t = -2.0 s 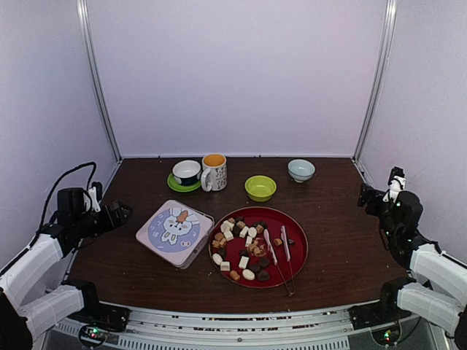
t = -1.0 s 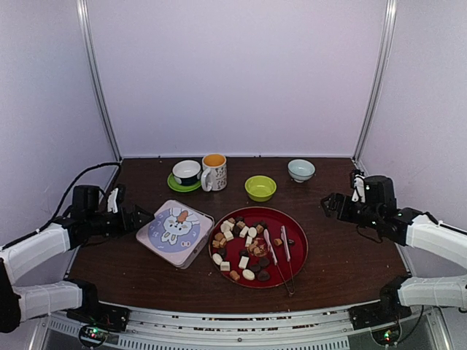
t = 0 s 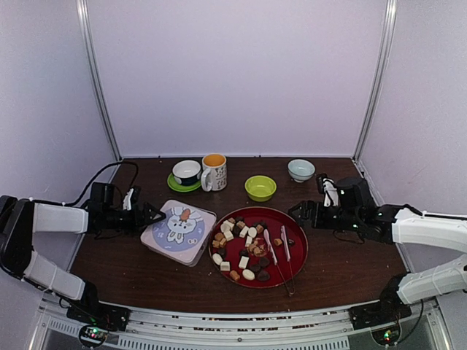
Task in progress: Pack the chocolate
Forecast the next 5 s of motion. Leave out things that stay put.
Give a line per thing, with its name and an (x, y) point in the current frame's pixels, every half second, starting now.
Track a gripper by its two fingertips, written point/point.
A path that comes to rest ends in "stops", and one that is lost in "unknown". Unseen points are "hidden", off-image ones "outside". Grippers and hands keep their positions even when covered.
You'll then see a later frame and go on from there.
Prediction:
bunny-print tin lid: (179, 230) (185, 233) (186, 233) (190, 233) (194, 233) (200, 233) (205, 233) stops
pink tin box with white dividers: (180, 235) (185, 236) (186, 236) (190, 236) (194, 236) (200, 236) (205, 236) stops
round red tray of chocolates: (258, 246) (262, 247) (264, 247) (268, 247) (273, 247) (278, 246) (283, 246) stops
pink-tipped metal tongs: (281, 257) (284, 257) (286, 257) (290, 257) (294, 257) (300, 257) (305, 257) stops
robot's left gripper: (153, 225)/(166, 217) (156, 237)/(169, 229) (158, 238)/(171, 230) (163, 240)/(176, 232) (167, 240)/(180, 233) (172, 242)/(186, 234) (177, 242)/(190, 235) (173, 229)/(187, 223) (171, 232)/(183, 227) (174, 236)/(184, 231) (176, 235)/(184, 231)
robot's right gripper: (288, 212)/(310, 215) (288, 215)/(310, 217) (304, 229)/(323, 228) (306, 235)/(320, 233) (310, 237)/(325, 236) (316, 228)/(330, 227) (324, 223)/(339, 222) (297, 210)/(314, 210) (245, 225)/(259, 228) (233, 230)/(244, 235) (225, 228)/(235, 234)

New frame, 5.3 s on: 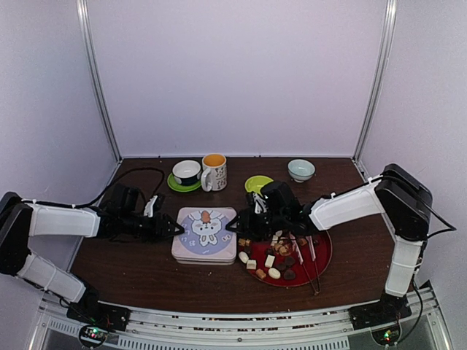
bunny-print tin lid: (205, 233) (205, 228) (206, 226) (206, 227) (208, 226) (216, 195) hidden (207, 211) (208, 227) (208, 235) (208, 235)
robot's left gripper: (176, 234)/(184, 231) (176, 233)/(184, 229) (176, 230)/(184, 226) (176, 226)/(184, 222) (170, 220)/(178, 216) (157, 199)/(165, 196) (150, 200)/(159, 196) (138, 201)/(148, 196) (128, 199)/(138, 194) (127, 211)/(148, 204) (141, 226)/(155, 221)
robot's right gripper: (226, 228)/(235, 233) (224, 219)/(232, 224) (224, 220)/(231, 225) (222, 218)/(225, 221) (221, 214)/(223, 215) (220, 191)/(222, 192) (225, 177)/(228, 175) (210, 216)/(211, 213) (201, 244)/(202, 240) (199, 264)/(202, 236) (190, 256)/(202, 227)

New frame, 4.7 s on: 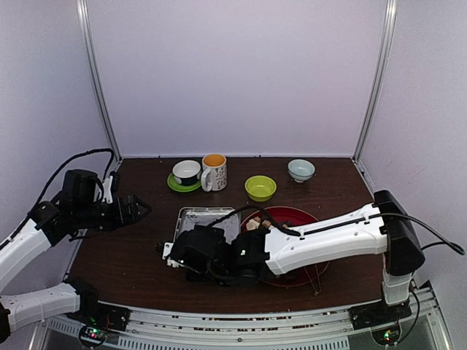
bunny-print tin lid: (208, 235) (208, 235) (208, 235) (208, 235) (208, 235) (207, 234) (194, 217) (162, 205) (130, 221) (139, 229) (145, 233)
robot's left gripper: (130, 217)/(151, 209) (146, 230)/(158, 226) (164, 229)/(175, 227) (172, 229)/(180, 228) (176, 233)/(181, 233) (179, 234)/(181, 234) (169, 216)/(169, 216) (112, 197)/(112, 197) (100, 228)/(100, 228) (111, 229)/(111, 229) (113, 230)/(124, 229)
robot's right gripper: (192, 263)/(198, 232) (199, 239)/(215, 218) (229, 230)/(249, 219) (235, 219)/(257, 211) (234, 219)/(255, 211) (232, 223)/(254, 213) (233, 221)/(254, 212) (238, 211)/(261, 203) (252, 202)/(274, 197) stops

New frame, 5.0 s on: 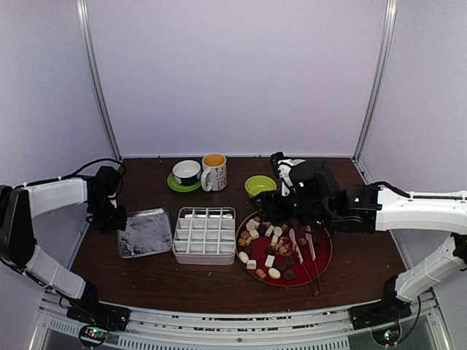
pink tin box with white dividers: (205, 236) (205, 236) (205, 236) (208, 236) (213, 236) stops
round red tray of chocolates: (284, 246) (284, 246) (284, 246) (286, 246) (292, 246) stops
pink-tipped metal tongs: (306, 257) (306, 257) (306, 257) (308, 256) (314, 256) (318, 256) (318, 256) (317, 254) (309, 239) (300, 226) (294, 228)
robot's left gripper: (113, 231)/(124, 229) (139, 224)/(150, 223) (174, 231)/(183, 229) (184, 239)/(191, 237) (188, 234)/(197, 231) (177, 210)/(192, 207) (173, 208)/(188, 205) (170, 207)/(186, 203) (170, 201)/(183, 196) (191, 200)/(203, 196) (207, 196)/(217, 195)
robot's right gripper: (253, 200)/(274, 195) (272, 212)/(293, 207) (293, 237)/(317, 230) (299, 244)/(323, 237) (309, 258)/(333, 252) (308, 257)/(327, 254) (310, 260)/(330, 256) (312, 257)/(326, 253) (313, 235)/(325, 232) (293, 231)/(303, 228) (276, 220)/(285, 217)

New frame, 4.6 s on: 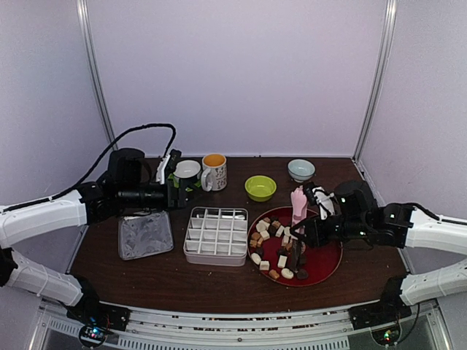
pink-tipped metal tongs: (298, 225) (293, 228) (289, 231) (286, 240) (284, 248) (284, 248) (283, 248) (276, 231) (270, 215) (259, 203) (251, 200)
robot's left gripper: (194, 198)/(206, 195) (211, 197)/(222, 196) (225, 199)/(236, 199) (215, 198)/(228, 200) (211, 199)/(225, 203) (207, 198)/(222, 202) (206, 199)/(221, 203) (207, 196)/(222, 200) (216, 193)/(229, 195) (226, 188)/(236, 187) (230, 182)/(240, 178)
robot's right gripper: (291, 231)/(300, 227) (275, 222)/(284, 219) (283, 234)/(295, 231) (279, 250)/(292, 244) (279, 248)/(298, 241) (281, 261)/(298, 253) (285, 263)/(295, 258) (288, 249)/(296, 246) (277, 233)/(282, 232) (261, 216)/(264, 216) (252, 214)/(255, 214)

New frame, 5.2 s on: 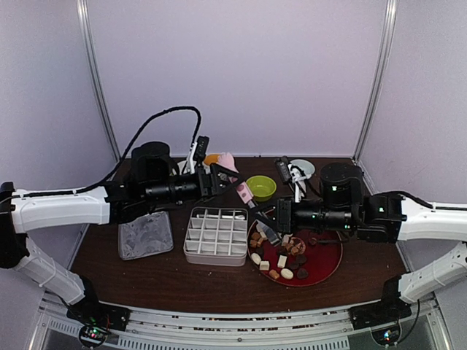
pink-tipped metal tongs: (248, 198) (248, 200) (248, 199) (247, 200) (247, 200) (247, 199) (248, 198) (249, 198) (253, 196) (266, 202) (296, 222)
robot's left gripper: (231, 185)/(243, 178) (236, 184)/(242, 178) (240, 183)/(243, 179) (239, 185)/(242, 181) (239, 184)/(241, 180) (239, 183)/(242, 178) (239, 183)/(242, 179) (239, 183)/(242, 179) (238, 186)/(244, 176) (230, 190)/(239, 175) (209, 190)/(221, 179)
robot's right gripper: (251, 212)/(255, 211) (251, 212)/(256, 210) (251, 215)/(257, 212) (249, 215)/(262, 208) (249, 217)/(262, 210) (248, 220)/(260, 214) (247, 213)/(259, 208) (247, 213)/(258, 207) (250, 213)/(256, 209) (267, 204)/(273, 202) (307, 233)/(314, 230)

